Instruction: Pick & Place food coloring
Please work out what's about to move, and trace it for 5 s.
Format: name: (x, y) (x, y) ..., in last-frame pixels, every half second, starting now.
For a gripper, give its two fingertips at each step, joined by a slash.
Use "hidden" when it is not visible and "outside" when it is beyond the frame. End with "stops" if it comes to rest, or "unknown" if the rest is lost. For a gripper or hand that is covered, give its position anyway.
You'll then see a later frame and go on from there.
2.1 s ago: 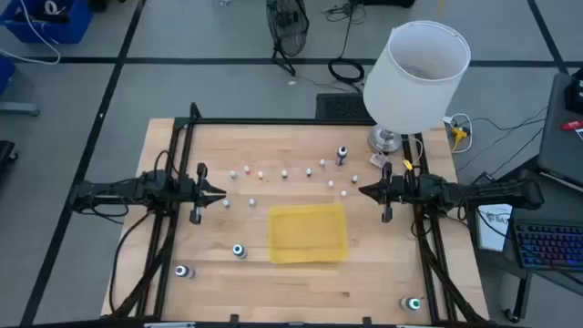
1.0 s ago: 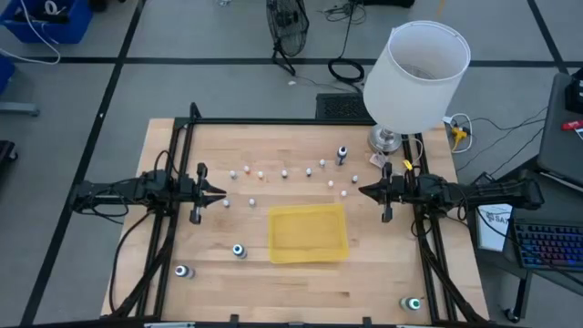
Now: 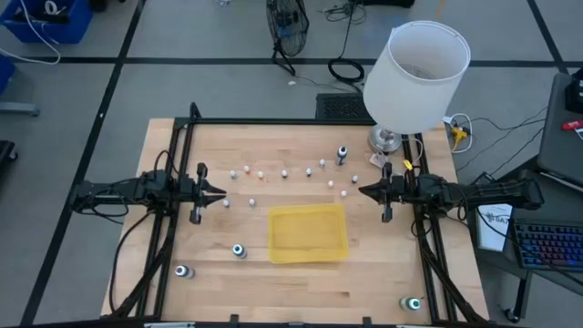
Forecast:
robot's right gripper: (360, 189)/(360, 189) (360, 189)/(360, 189) (360, 189)/(360, 189) (360, 189)/(360, 189) (360, 189)/(360, 189) (362, 184)/(362, 184) (365, 180)/(365, 180) (362, 162)/(362, 162) (360, 170)/(365, 159) (353, 179)/(358, 169) (350, 180)/(355, 170)

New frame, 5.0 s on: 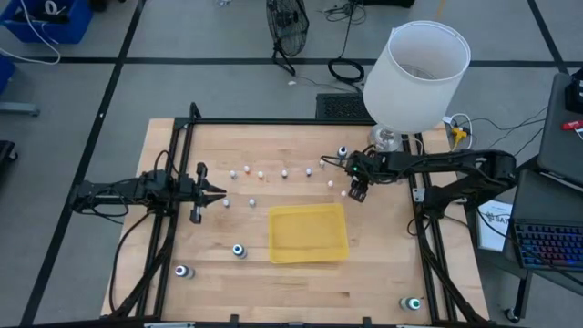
robot's right gripper: (350, 180)/(355, 170) (348, 180)/(352, 171) (348, 182)/(352, 173) (349, 180)/(353, 171) (349, 179)/(353, 171) (350, 177)/(352, 174) (348, 178)/(349, 175) (332, 188)/(332, 184) (320, 217)/(320, 213) (324, 218)/(324, 215) (324, 220)/(324, 213)

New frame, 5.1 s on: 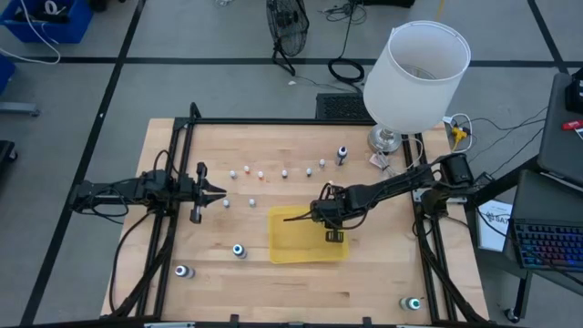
robot's right gripper: (324, 220)/(324, 213) (328, 201)/(329, 194) (344, 183)/(348, 172) (342, 190)/(346, 178) (339, 193)/(343, 182) (340, 196)/(343, 184) (339, 198)/(341, 186) stops

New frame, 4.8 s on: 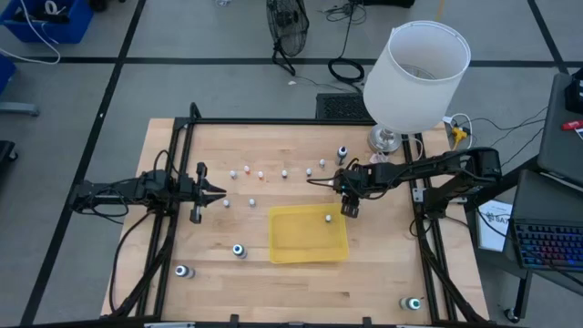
robot's right gripper: (340, 196)/(342, 188) (340, 193)/(341, 191) (339, 192)/(340, 189) (340, 186)/(341, 183) (335, 204)/(336, 201) (330, 216)/(330, 215) (330, 199)/(330, 195) (330, 184)/(332, 172) (328, 185)/(329, 174) stops

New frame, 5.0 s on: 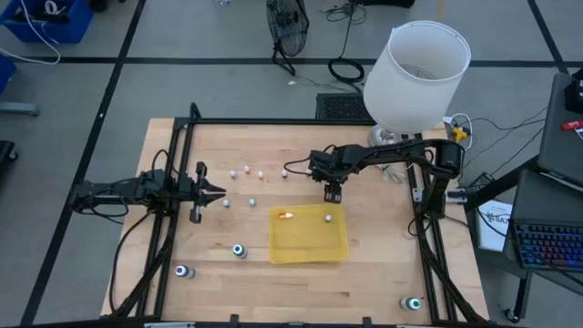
robot's right gripper: (327, 186)/(329, 176) (327, 186)/(329, 176) (328, 184)/(328, 179) (328, 182)/(328, 179) (327, 196)/(327, 193) (332, 217)/(332, 214) (330, 227)/(330, 224) (324, 229)/(324, 226) (325, 233)/(324, 228) (325, 233)/(324, 225) (322, 198)/(322, 189)

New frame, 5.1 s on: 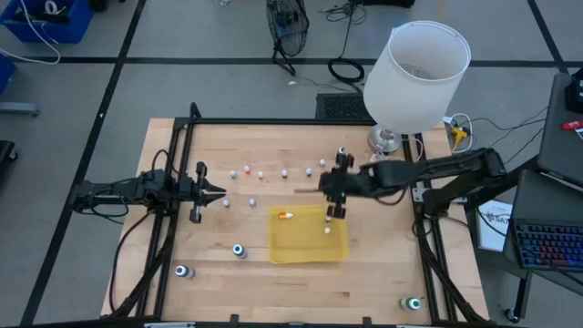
robot's right gripper: (322, 188)/(324, 179) (308, 138)/(311, 128) (325, 138)/(329, 129) (342, 144)/(347, 136) (343, 150)/(348, 139) (339, 155)/(345, 142) (342, 152)/(348, 138) (344, 151)/(350, 137) (344, 151)/(351, 138) (348, 157)/(354, 144) (345, 155)/(350, 143)

